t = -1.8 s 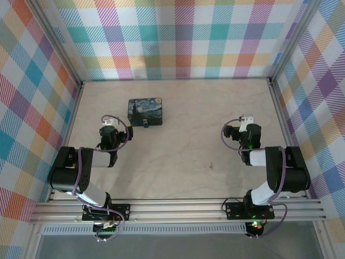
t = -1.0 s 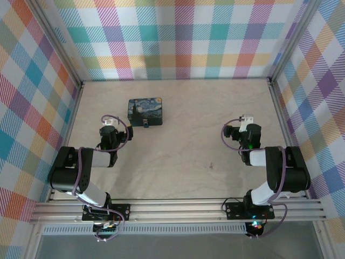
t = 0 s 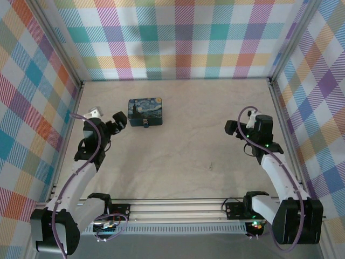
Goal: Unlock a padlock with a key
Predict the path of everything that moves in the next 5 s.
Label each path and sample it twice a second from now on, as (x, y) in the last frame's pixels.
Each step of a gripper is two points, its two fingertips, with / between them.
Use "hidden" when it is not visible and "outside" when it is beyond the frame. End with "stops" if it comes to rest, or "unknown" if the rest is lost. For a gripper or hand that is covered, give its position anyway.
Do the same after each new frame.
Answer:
small metal key: (211, 166) (211, 166) (211, 166) (211, 166) (211, 166) (211, 166) (212, 167) hidden hidden (188, 126) (187, 123)
robot's left gripper: (102, 119)/(119, 112) (134, 125)/(147, 120) (152, 129)/(164, 125) (153, 128)/(166, 123) (152, 128)/(165, 123) (152, 128)/(165, 123) (151, 128)/(165, 123) (151, 129)/(165, 123) (161, 118)/(171, 114) (180, 109)/(185, 110) (188, 113)/(190, 114)
robot's right gripper: (231, 122)/(249, 127) (222, 144)/(234, 150) (212, 161)/(221, 166) (209, 164)/(217, 166) (209, 166)/(216, 167) (210, 166)/(215, 167) (212, 167)/(214, 167) (212, 163)/(212, 163) (200, 145)/(200, 145) (191, 127)/(191, 127) (189, 123)/(189, 123)

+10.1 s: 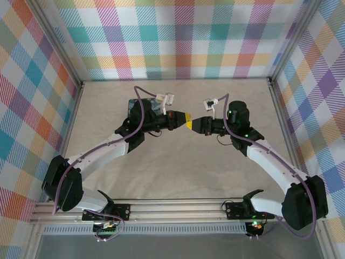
small metal key: (187, 122) (187, 122) (186, 122) (186, 121) (186, 121) (187, 122) (192, 127) (197, 132) (200, 134) (200, 136) (202, 137)
robot's left gripper: (190, 114)/(190, 114) (190, 114)/(190, 114) (190, 114)/(190, 114) (190, 114)/(190, 114) (190, 113)/(190, 113) (190, 113)/(190, 113) (178, 102)/(184, 103) (164, 102)/(179, 103) (159, 104)/(177, 105) (159, 104)/(176, 106) (162, 107)/(179, 109)
robot's right gripper: (188, 121)/(189, 121) (188, 121)/(189, 121) (187, 121)/(189, 120) (188, 120)/(189, 120) (187, 120)/(188, 120) (189, 120)/(189, 120) (194, 128)/(194, 128) (200, 134)/(200, 134) (203, 137)/(203, 137) (204, 137)/(204, 137) (206, 139)/(206, 139)

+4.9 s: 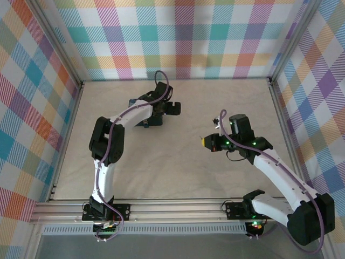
small metal key: (201, 138) (210, 136) (219, 134) (220, 133) (218, 133) (216, 133) (209, 133) (198, 122) (189, 115) stops
blue Starry Night tin box: (146, 112) (158, 114) (171, 116) (178, 116) stops
small metal padlock: (146, 125) (155, 126) (164, 128) (173, 128) stops
robot's left gripper: (160, 105)/(178, 107) (168, 112)/(186, 115) (182, 116)/(199, 120) (194, 113)/(210, 117) (193, 113)/(210, 117) (181, 110)/(199, 114) (157, 116)/(173, 116) (151, 126)/(166, 126) (153, 129)/(168, 128) (158, 128)/(171, 127) (162, 125)/(173, 125)
robot's right gripper: (205, 139)/(205, 139) (213, 138)/(213, 138) (223, 136)/(223, 136) (223, 135)/(223, 135) (221, 135)/(221, 135) (220, 136)/(220, 136) (213, 136)/(213, 136) (200, 124)/(200, 124) (191, 118)/(191, 118) stops

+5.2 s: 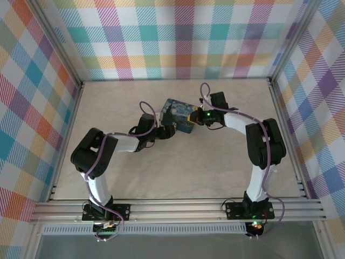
small metal key: (188, 115) (188, 115) (188, 115) (188, 115) (188, 115) (188, 116) (191, 118) (194, 136) (190, 141) (190, 140) (191, 138)
robot's left gripper: (164, 126)/(174, 126) (170, 125)/(177, 125) (175, 126)/(180, 126) (176, 126)/(180, 126) (177, 125)/(181, 124) (178, 124)/(181, 123) (180, 125)/(183, 125) (181, 127)/(183, 127) (182, 129)/(184, 128) stops
robot's right gripper: (190, 118)/(190, 118) (190, 118)/(190, 118) (190, 118)/(190, 118) (190, 118)/(190, 118) (190, 118)/(190, 118) (190, 118)/(190, 118) (194, 118)/(194, 118) (196, 139)/(196, 139) (192, 143)/(192, 143) (190, 140)/(191, 140) (193, 138)/(193, 138)

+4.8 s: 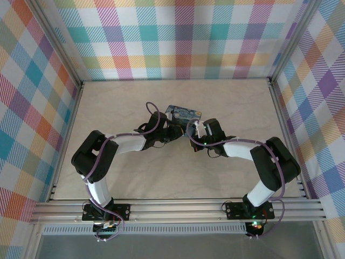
small metal key: (191, 139) (191, 137) (188, 139) (187, 139) (186, 138) (185, 138) (184, 137) (183, 137) (182, 136) stops
robot's right gripper: (192, 139)/(192, 139) (193, 136)/(193, 136) (190, 140)/(190, 140) (188, 138)/(188, 137) (188, 138)/(188, 138) (187, 137)/(187, 137) (187, 137)/(187, 137) (185, 137)/(185, 137) (184, 135)/(184, 135) stops

